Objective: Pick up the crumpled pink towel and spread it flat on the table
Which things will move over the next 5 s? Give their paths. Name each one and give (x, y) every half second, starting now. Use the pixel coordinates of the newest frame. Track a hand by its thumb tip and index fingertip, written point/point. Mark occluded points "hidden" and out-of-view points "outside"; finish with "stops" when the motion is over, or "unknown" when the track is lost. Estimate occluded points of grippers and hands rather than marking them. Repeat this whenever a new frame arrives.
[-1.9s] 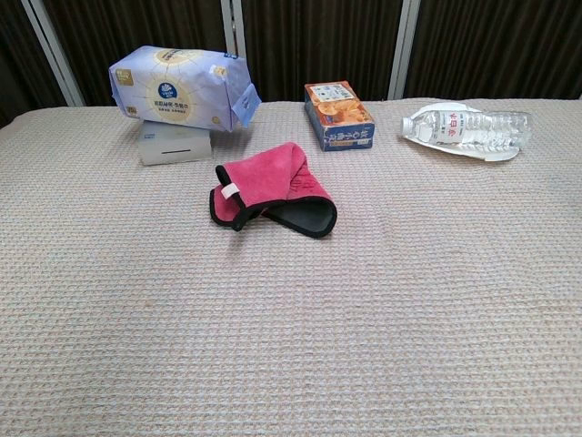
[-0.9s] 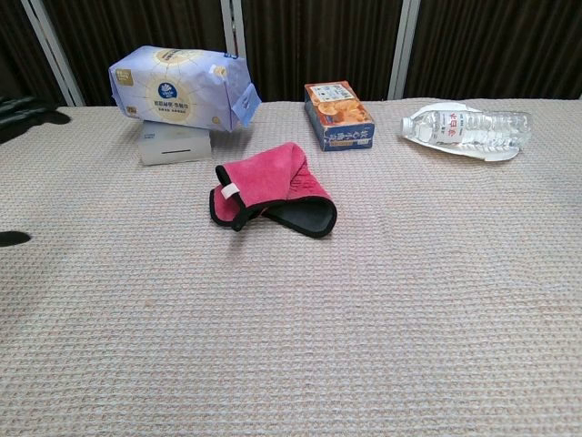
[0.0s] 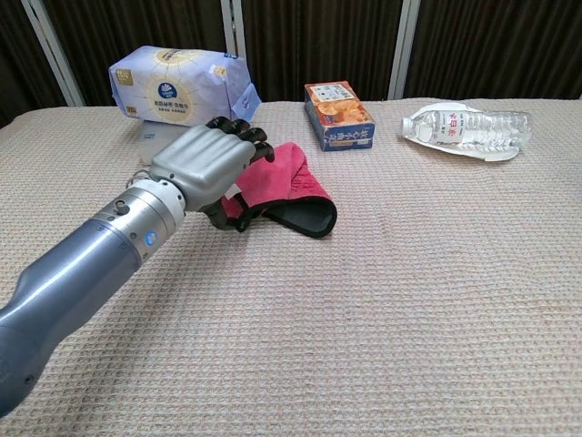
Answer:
pink towel with black trim: (273, 190) (273, 190) (273, 190) (273, 190) (274, 189) (284, 177) (355, 148) (429, 126) (410, 122) (390, 124) (368, 135)
left robot hand: (244, 225)/(271, 160) (263, 219)/(286, 160) (269, 202)/(279, 176) (268, 190)/(272, 181) (271, 172)/(275, 164) (316, 119)/(321, 110) (366, 69)/(373, 58) outside outside outside outside

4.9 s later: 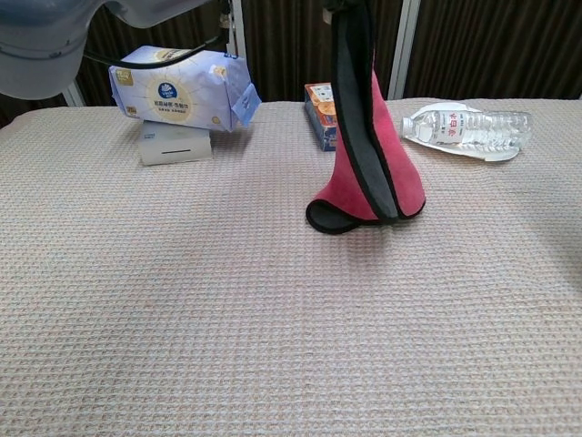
pink towel with black trim: (366, 137) (378, 129) (410, 98) (419, 79) (397, 93) (449, 108) (481, 122) (475, 123) (475, 123) (477, 118) (461, 112)
right robot hand: outside outside outside outside (576, 216)/(553, 119) (549, 204)/(539, 114) (508, 182)/(518, 99) (476, 178)/(499, 104) (464, 180)/(491, 110) (481, 173)/(502, 101) (492, 178)/(511, 108)

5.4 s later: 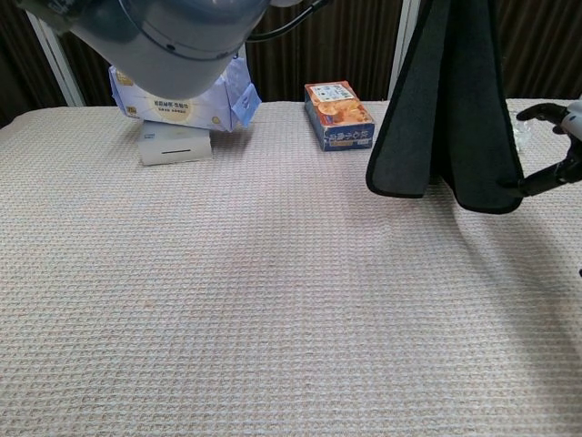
pink towel with black trim: (446, 107) (453, 109) (457, 109) (435, 106) (395, 107) (358, 102) (335, 96) (328, 99) (335, 84) (345, 76) (357, 86)
right robot hand: (498, 184)/(517, 117) (499, 193)/(512, 169) (503, 197)/(512, 176) (497, 184)/(504, 167) (489, 145)/(493, 128) (468, 103)/(471, 85) (445, 73)/(449, 56) (432, 44)/(436, 29) outside outside outside

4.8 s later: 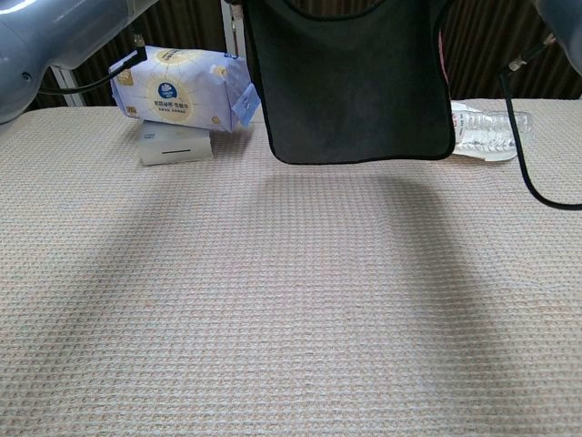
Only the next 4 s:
pink towel with black trim: (353, 75) (363, 109) (367, 160) (374, 202) (369, 218) (365, 228) (362, 235) (361, 243) (360, 249)
left robot hand: outside (262, 52)/(266, 41) (240, 142)/(244, 130) (227, 204)/(231, 193) (229, 224)/(233, 214) (226, 244)/(232, 234) (217, 287)/(239, 237) (190, 288)/(224, 213) (117, 274)/(156, 187)
right robot hand: outside (467, 32)/(469, 20) (483, 130)/(484, 113) (489, 193)/(486, 177) (486, 223)/(484, 208) (473, 259)/(472, 242) (473, 281)/(462, 216) (488, 294)/(469, 209) (533, 305)/(510, 210)

